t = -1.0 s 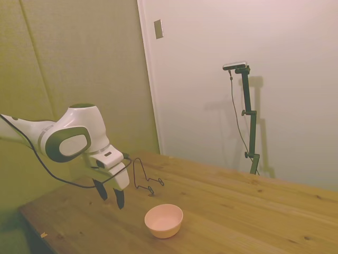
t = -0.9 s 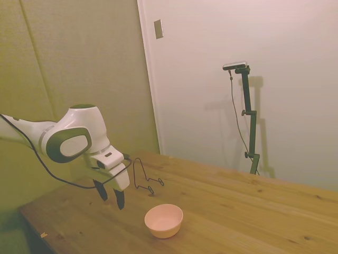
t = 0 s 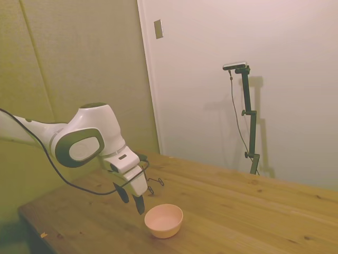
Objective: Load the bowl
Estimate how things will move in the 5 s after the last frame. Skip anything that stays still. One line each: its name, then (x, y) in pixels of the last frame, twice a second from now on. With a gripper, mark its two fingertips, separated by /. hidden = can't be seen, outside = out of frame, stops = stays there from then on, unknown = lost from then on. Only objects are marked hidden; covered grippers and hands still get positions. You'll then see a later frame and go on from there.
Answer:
pink bowl: (164, 221) (164, 221) (164, 221) (164, 221) (164, 221) (166, 220) (167, 208) (157, 161) (149, 159) (148, 163) (146, 166)
robot gripper: (126, 203)/(142, 214) (138, 201)/(153, 212) (146, 210)/(161, 220) (149, 211)/(161, 220) (152, 213)/(157, 218) (154, 212)/(157, 214) (155, 198)/(157, 200) (144, 153)/(146, 155) (137, 150)/(139, 151) (138, 152)/(140, 154) (137, 155)/(139, 157)

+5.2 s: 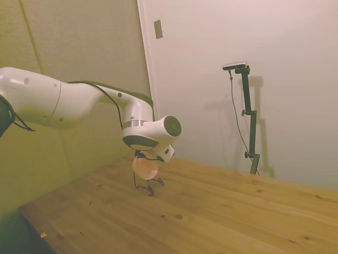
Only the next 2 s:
pink bowl: (145, 167) (146, 171) (146, 174) stops
robot gripper: (136, 156)/(138, 158) (137, 160)/(139, 161) (137, 162)/(140, 164) (135, 162)/(141, 166) (133, 161)/(143, 167)

